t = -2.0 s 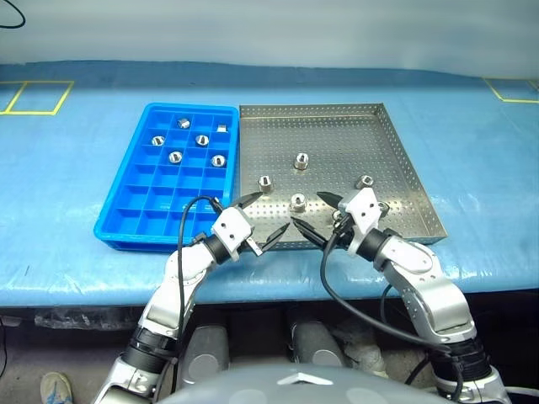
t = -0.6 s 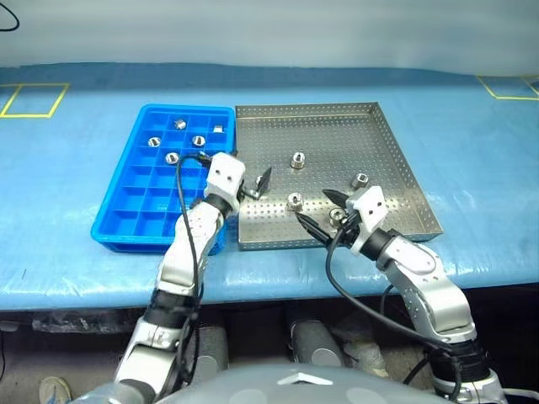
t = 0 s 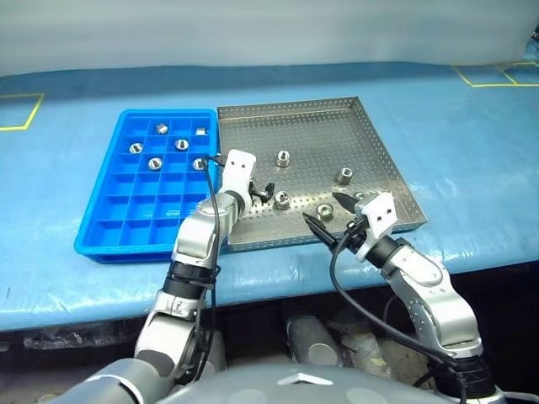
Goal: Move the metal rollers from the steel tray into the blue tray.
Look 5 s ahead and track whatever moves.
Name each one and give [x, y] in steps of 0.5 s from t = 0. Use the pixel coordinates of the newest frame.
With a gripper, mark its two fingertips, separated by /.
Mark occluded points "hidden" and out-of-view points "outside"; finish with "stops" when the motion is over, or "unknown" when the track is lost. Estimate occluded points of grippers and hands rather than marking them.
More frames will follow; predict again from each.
blue compartment tray: [154, 183] [148, 187] [149, 188] [157, 183] [168, 178] [168, 177] [171, 176] [158, 182] [143, 189] [131, 195] [141, 190]
metal roller: [252, 183] [245, 185] [231, 176] [195, 136] hidden hidden hidden [121, 189] [110, 195] [96, 203] [99, 201]
metal roller: [282, 199] [277, 200] [278, 200] [286, 201] [293, 202] [294, 202] [296, 202] [286, 201] [275, 202] [264, 204] [241, 188]
metal roller: [325, 212] [319, 210] [320, 211] [328, 214] [335, 216] hidden hidden [326, 213] [317, 211] [307, 208] [317, 211]
metal roller: [283, 158] [277, 159] [277, 159] [286, 159] [296, 160] [297, 160] [299, 161] [287, 159] [274, 158] [262, 158] [274, 158]
metal roller: [361, 199] [355, 198] [355, 198] hidden [375, 207] [376, 207] [376, 208] [365, 202] [353, 197] [341, 193] [352, 198]
metal roller: [344, 176] [338, 175] [339, 175] [349, 178] [359, 181] [360, 181] [361, 182] [349, 178] [336, 174] [324, 171] [335, 174]
left gripper: [238, 175]/[273, 184] [233, 178]/[259, 183] [221, 173]/[238, 172] [183, 134]/[197, 130] [127, 183]/[147, 178] [126, 184]/[162, 183] [145, 163]/[183, 161] [236, 179]/[268, 190] [257, 188]/[284, 199] [256, 194]/[276, 200] [218, 180]/[237, 181]
right gripper: [302, 213]/[332, 193] [302, 210]/[332, 191] [300, 210]/[330, 190] [292, 209]/[321, 186] [283, 211]/[310, 188] [279, 213]/[305, 189] [275, 213]/[302, 189] [294, 213]/[322, 193] [298, 217]/[328, 197] [297, 216]/[328, 197] [281, 216]/[308, 193]

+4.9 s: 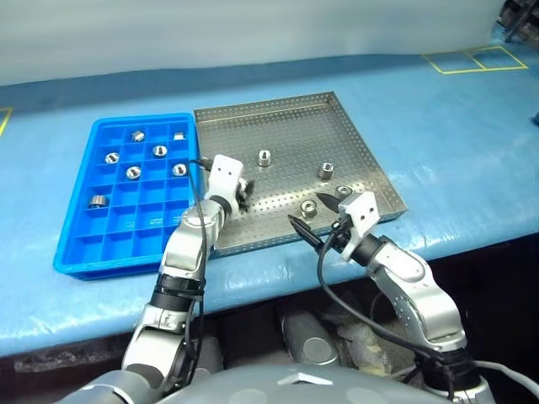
blue compartment tray: [131, 194] [181, 175] [187, 175] [187, 176] [175, 178] [145, 194] [106, 218] [83, 232] [107, 211] [127, 185] [136, 175]
metal roller: [99, 201] hidden [155, 175] [155, 176] [143, 180] [110, 200] [69, 230] [44, 247] [73, 221] [98, 179] hidden
metal roller: [241, 188] hidden hidden hidden [125, 226] [102, 245] [67, 279] [45, 300] [70, 272] [67, 227] [70, 212]
metal roller: [309, 209] [348, 221] [353, 223] [353, 223] hidden [319, 212] [288, 207] [264, 201] [216, 175] [158, 179] [139, 173]
metal roller: [264, 157] [310, 162] [315, 164] [315, 164] [305, 162] [275, 160] [238, 161] [216, 162] [244, 159] [284, 160] [298, 160]
metal roller: [343, 194] [387, 214] [392, 217] [392, 217] [382, 212] [355, 199] [319, 189] [298, 183] [325, 189] [365, 204] [379, 212]
metal roller: [326, 171] [372, 187] [378, 189] [378, 189] [368, 185] [337, 176] [301, 168] [279, 164] [306, 168] [347, 178] [361, 182]
left gripper: [235, 179]/[253, 182] [152, 182]/[169, 178] [135, 189]/[152, 183] [122, 193]/[156, 181] [170, 169]/[209, 165] [229, 162]/[263, 170] [251, 181]/[279, 190] [261, 193]/[282, 202] [209, 167]/[227, 166] [150, 173]/[167, 168] [131, 168]/[149, 163]
right gripper: [287, 215]/[316, 193] [254, 221]/[275, 194] [244, 231]/[263, 202] [244, 234]/[262, 204] [263, 232]/[285, 206] [291, 226]/[320, 206] [310, 221]/[343, 207] [320, 217]/[355, 205] [281, 214]/[311, 195] [256, 224]/[281, 200] [250, 227]/[274, 203]

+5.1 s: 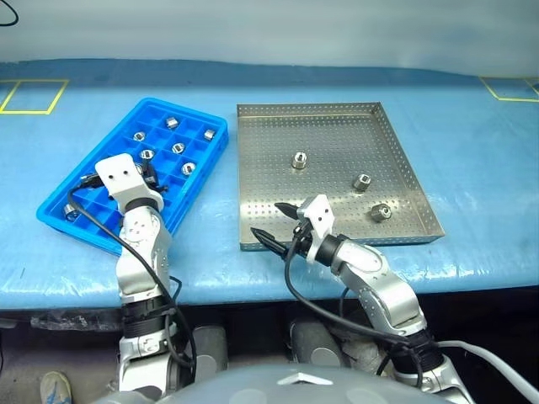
blue compartment tray: [137, 174] [137, 174] [138, 174] [152, 178] [162, 185] [160, 187] [158, 190] [162, 189] [167, 188] stops
metal roller: hidden hidden [113, 165] [124, 169] [133, 179] [129, 183] [126, 188] [131, 187] [136, 185] hidden [136, 183]
metal roller: [72, 211] [72, 210] [73, 210] [89, 215] [105, 228] [104, 235] [104, 242] [109, 241] [113, 237] stops
metal roller: [137, 171] hidden hidden [138, 199] [146, 206] [146, 210] [145, 215] hidden [155, 213] hidden [155, 213]
metal roller: [381, 213] [381, 213] [381, 213] [387, 217] [390, 217] [386, 215] [382, 213] [386, 215] [391, 218] stops
metal roller: [362, 183] [362, 183] [362, 183] [369, 186] [371, 187] [367, 185] [362, 183] [367, 184] [372, 187] stops
left gripper: [130, 166]/[147, 161] [116, 170]/[132, 165] [95, 178]/[132, 172] [148, 170]/[186, 170] [184, 166]/[221, 168] [191, 155]/[227, 159] [197, 144]/[233, 151] [188, 142]/[223, 147] [187, 153]/[220, 148] [160, 141]/[185, 127] [198, 159]/[232, 168]
right gripper: [250, 227]/[274, 204] [252, 228]/[275, 204] [253, 228]/[277, 205] [252, 229]/[276, 205] [246, 222]/[272, 198] [232, 203]/[260, 181] [217, 185]/[248, 163] [206, 178]/[236, 154] [211, 182]/[240, 156] [235, 174]/[264, 163] [281, 129]/[312, 126]

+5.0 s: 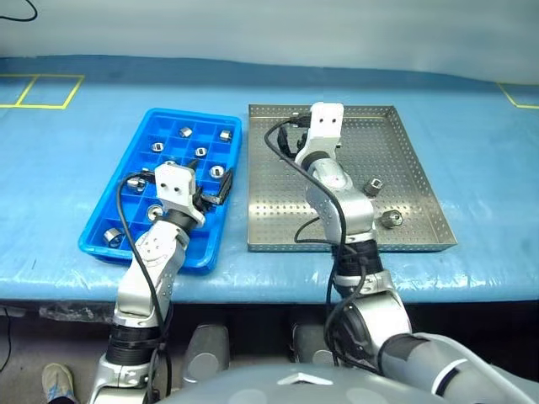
blue compartment tray: [167, 187] [174, 185] [180, 183] [177, 184] [180, 183] [177, 184] [182, 183] [210, 178] [238, 174] [262, 171] [264, 171]
metal roller: [136, 183] [142, 180] [150, 178] [147, 178] [150, 177] [147, 178] [152, 176] [179, 167] [207, 158] [230, 153] [232, 152]
metal roller: [113, 237] [119, 233] [125, 229] [123, 231] [125, 228] [123, 231] [127, 226] [152, 214] [177, 201] [198, 193] [200, 192]
metal roller: [155, 213] [161, 210] hidden hidden [167, 208] [164, 208] [168, 205] [192, 198] [216, 190] [237, 186] [239, 185]
metal roller: hidden hidden hidden [286, 147] [264, 155] [243, 166] [230, 155] [232, 163] [233, 171] [237, 157] [254, 162]
metal roller: [391, 219] [398, 222] [405, 226] [403, 225] [406, 226] [403, 225] [408, 228] [434, 249] [460, 271] [482, 292] [483, 294]
metal roller: [373, 187] [381, 190] [387, 193] [385, 191] [388, 193] [385, 191] [390, 194] [419, 212] [448, 231] [473, 248] [476, 250]
left gripper: [198, 159]/[232, 168] [205, 181]/[240, 190] [204, 182]/[240, 190] [205, 182]/[240, 194] [232, 194]/[264, 211] [243, 193]/[274, 210] [214, 195]/[247, 211] [195, 199]/[232, 210] [177, 202]/[217, 208] [178, 196]/[218, 202] [182, 195]/[222, 202]
right gripper: [281, 129]/[312, 126] [296, 146]/[328, 147] [307, 162]/[325, 157] [268, 138]/[286, 133] [249, 155]/[265, 146] [230, 169]/[247, 157] [219, 158]/[235, 146] [220, 166]/[235, 153] [221, 174]/[235, 160] [227, 163]/[240, 149] [244, 168]/[258, 153]

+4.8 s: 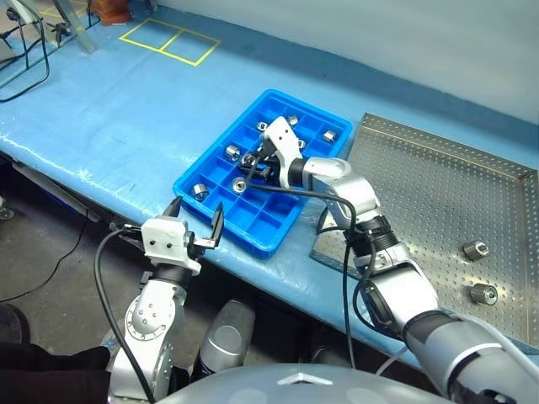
blue compartment tray: [264, 171] [264, 171] [260, 171] [202, 180] [154, 192] [146, 196] [146, 196] [167, 187] [218, 175] [276, 173] [291, 172]
metal roller: [232, 152] [232, 152] [228, 153] [171, 171] [123, 191] [115, 196] [115, 196] [136, 184] [188, 162] [243, 153] [257, 151]
metal roller: [200, 192] [200, 192] hidden [112, 238] [103, 246] [96, 251] [96, 252] [114, 237] [160, 208] [210, 189] [222, 185]
metal roller: [239, 185] [239, 185] [236, 185] [186, 202] [144, 218] [137, 223] [136, 223] [155, 212] [200, 193] [248, 184] [260, 182]
metal roller: [249, 161] [262, 163] [264, 175] [218, 188] [176, 198] [168, 201] [168, 201] [186, 194] hidden hidden hidden
metal roller: [483, 294] [483, 294] [480, 288] [426, 244] [378, 209] [369, 204] [364, 199] [296, 153] [237, 173] [231, 194] [248, 198]
metal roller: [476, 250] [476, 250] [471, 245] [412, 208] [360, 179] [350, 175] [350, 175] hidden [438, 221] [484, 263] [499, 279]
left gripper: [181, 195]/[221, 202] [183, 194]/[223, 201] [206, 179]/[245, 192] [243, 174]/[277, 192] [265, 175]/[295, 196] [265, 177]/[295, 198] [260, 179]/[289, 199] [224, 182]/[259, 195] [187, 209]/[227, 215] [181, 209]/[220, 217] [189, 202]/[227, 212]
right gripper: [238, 167]/[252, 152] [252, 169]/[266, 154] [270, 156]/[291, 141] [337, 143]/[366, 137] [362, 157]/[394, 154] [354, 190]/[379, 184] [350, 196]/[371, 190] [284, 155]/[298, 144] [226, 178]/[238, 163] [222, 199]/[232, 183] [240, 204]/[248, 187]

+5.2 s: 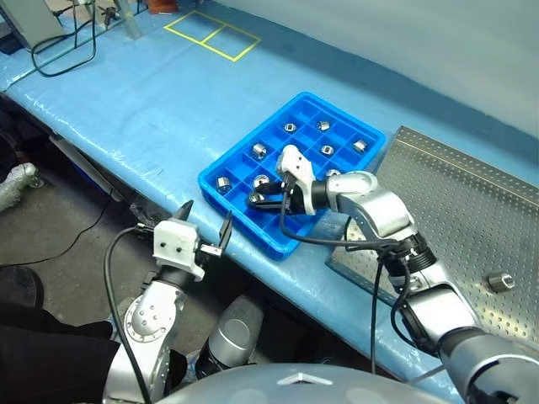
blue compartment tray: [293, 172] [291, 172] [221, 176] [179, 186] [158, 193] [156, 193] [173, 185] [205, 178] [234, 174] [251, 173] [262, 174]
metal roller: [259, 151] [259, 151] [191, 162] [148, 180] [127, 191] [125, 191] [142, 181] [175, 169] [203, 159] [221, 157] [232, 157]
metal roller: [223, 184] [222, 184] [161, 206] [123, 231] [105, 244] [104, 245] [118, 232] [147, 215] [174, 201] [190, 196] [200, 195]
metal roller: [261, 182] [260, 182] [200, 194] [163, 208] [144, 218] [143, 218] [158, 209] [186, 198] [211, 189] [228, 187] [239, 189]
metal roller: hidden hidden [235, 183] hidden [170, 201] [176, 199] [191, 194] [220, 186] [245, 181] [261, 181] [271, 183]
metal roller: [256, 199] [262, 210] hidden [177, 235] [159, 245] [158, 245] [171, 237] hidden [226, 214] [232, 215] [242, 215]
metal roller: [501, 282] [499, 280] hidden hidden [357, 178] [335, 170] [280, 150] [256, 171] [260, 197] [269, 210] [282, 210]
left gripper: [193, 199]/[231, 210] [203, 191]/[240, 205] [243, 175]/[276, 195] [255, 173]/[285, 195] [259, 174]/[290, 198] [251, 179]/[282, 200] [224, 188]/[259, 204] [207, 193]/[244, 208] [207, 190]/[244, 205] [211, 186]/[248, 202] [214, 185]/[251, 201]
right gripper: [248, 205]/[255, 188] [257, 207]/[271, 178] [329, 162]/[361, 152] [345, 165]/[374, 161] [344, 172]/[369, 169] [319, 167]/[341, 163] [262, 151]/[281, 140] [240, 176]/[256, 157] [244, 199]/[257, 175] [260, 205]/[273, 181] [278, 203]/[291, 180]

